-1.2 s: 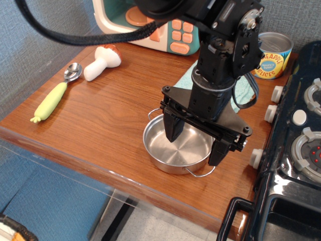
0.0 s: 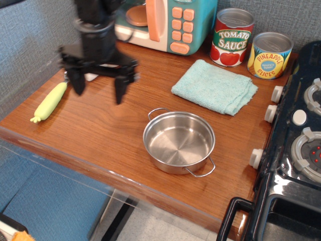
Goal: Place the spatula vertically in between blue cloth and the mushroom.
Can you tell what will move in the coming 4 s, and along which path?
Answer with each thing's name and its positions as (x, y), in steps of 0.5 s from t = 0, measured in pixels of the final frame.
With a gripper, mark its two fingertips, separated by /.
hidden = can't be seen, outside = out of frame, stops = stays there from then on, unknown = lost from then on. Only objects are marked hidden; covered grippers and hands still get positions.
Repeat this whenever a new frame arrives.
spoon with yellow-green handle: (57, 93) (57, 93) (56, 93) (55, 96) (58, 97) (90, 89) (136, 79) (132, 79) (131, 79)
black robot gripper: (79, 95)/(119, 104) (55, 99)/(90, 106) (42, 101)/(72, 106) (45, 101)/(67, 105) (49, 99)/(68, 103) (82, 89)/(100, 94) (130, 79)/(145, 85) (126, 79)/(145, 86) (121, 68)/(150, 79)

